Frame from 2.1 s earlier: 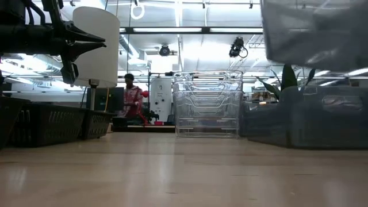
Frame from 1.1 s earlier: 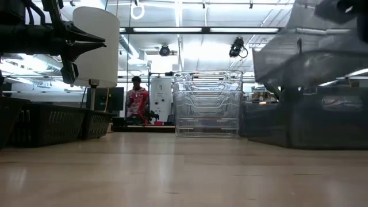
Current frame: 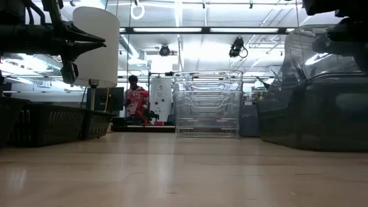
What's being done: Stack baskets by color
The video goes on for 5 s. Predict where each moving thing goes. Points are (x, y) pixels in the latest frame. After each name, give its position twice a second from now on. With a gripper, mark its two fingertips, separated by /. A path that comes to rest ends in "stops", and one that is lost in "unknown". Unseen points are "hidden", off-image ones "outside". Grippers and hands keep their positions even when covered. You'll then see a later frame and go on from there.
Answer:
translucent gray bin: (322, 78) (324, 77) (328, 73) (330, 71) (330, 71) (331, 72) (332, 72) (332, 81) (336, 92) (336, 100) (336, 101)
translucent gray bin: (322, 117) (324, 117) (328, 117) (330, 117) (331, 117) (332, 117) (333, 117) (333, 117) (336, 117) stops
robot's right gripper: outside outside outside outside (365, 30)/(358, 39) (366, 33)/(362, 37) (360, 25)/(360, 26) (357, 41)/(356, 42) outside outside/(345, 23) (274, 42)/(277, 53)

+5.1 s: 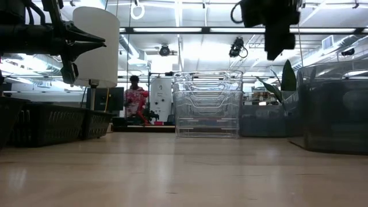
translucent gray bin: (264, 118) (264, 118) (264, 118) (264, 118) (264, 118) (261, 110) (258, 89) (270, 57) (306, 44) (336, 45) (340, 57)
stack of clear bins: (208, 104) (208, 104) (208, 104) (208, 104) (208, 104) (206, 104) (200, 103) (193, 103) stops
robot's right gripper: (268, 50)/(270, 59) (262, 78)/(263, 81) (263, 98)/(262, 100) (266, 118)/(264, 118) (265, 120)/(264, 120) (266, 120)/(266, 120) (254, 83)/(254, 83) (259, 39)/(259, 39) outside outside outside

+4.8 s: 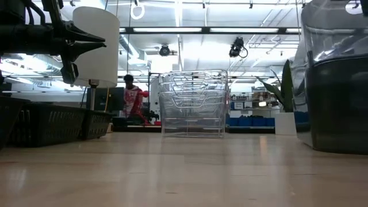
translucent gray bin: (339, 52) (340, 66) (342, 82) (341, 90) stops
robot's left gripper: (106, 44)/(105, 41) (106, 44)/(105, 41) (106, 44)/(105, 41) (106, 44)/(105, 41) (106, 41)/(105, 38) (105, 14)/(104, 12) (99, 33)/(100, 30) (87, 79)/(93, 71) (87, 102)/(93, 94) (101, 100)/(102, 98) (92, 121)/(89, 120)
robot's right gripper: outside outside (342, 17)/(338, 29) (301, 7)/(301, 24) outside outside/(237, 4) (232, 3)/(232, 11) stops

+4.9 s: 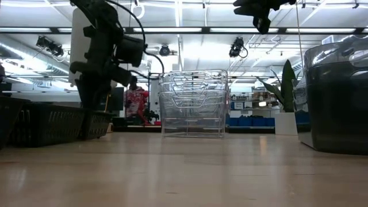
black slotted basket: (81, 124) (81, 124) (66, 116) (43, 75) (36, 63) (36, 94) (36, 117) stops
robot's left gripper: (94, 117)/(91, 116) (85, 130)/(83, 129) (76, 122)/(76, 122) (51, 86)/(51, 86) (52, 77)/(52, 77) (43, 97)/(40, 96) (44, 97)/(33, 92) outside outside outside outside

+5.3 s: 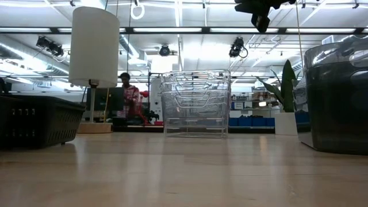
black slotted basket: (3, 120) (2, 97) (11, 14) (32, 15) (36, 48) (33, 79) (30, 99) (31, 113) stops
robot's left gripper: outside outside outside outside outside outside (10, 75)/outside (101, 41)/(96, 29) (129, 41)/(130, 38) (117, 28)/(117, 27) (97, 39)/(97, 38)
robot's right gripper: (234, 1)/(233, 8) (234, 0)/(233, 7) (232, 6)/(231, 12) (232, 9)/(231, 14) (231, 9)/(231, 14) (231, 8)/(230, 13) (234, 3)/(233, 9) (256, 13)/(255, 19) (270, 18)/(268, 24) (277, 21)/(276, 28) (277, 31)/(276, 38)

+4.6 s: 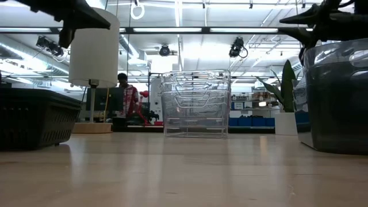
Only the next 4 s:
robot's left gripper: (112, 26)/(113, 25) (95, 43)/(95, 43) (96, 59)/(96, 59) stops
robot's right gripper: (278, 22)/(276, 29) (277, 34)/(276, 40) (274, 51)/(274, 57) (274, 58)/(274, 63) stops

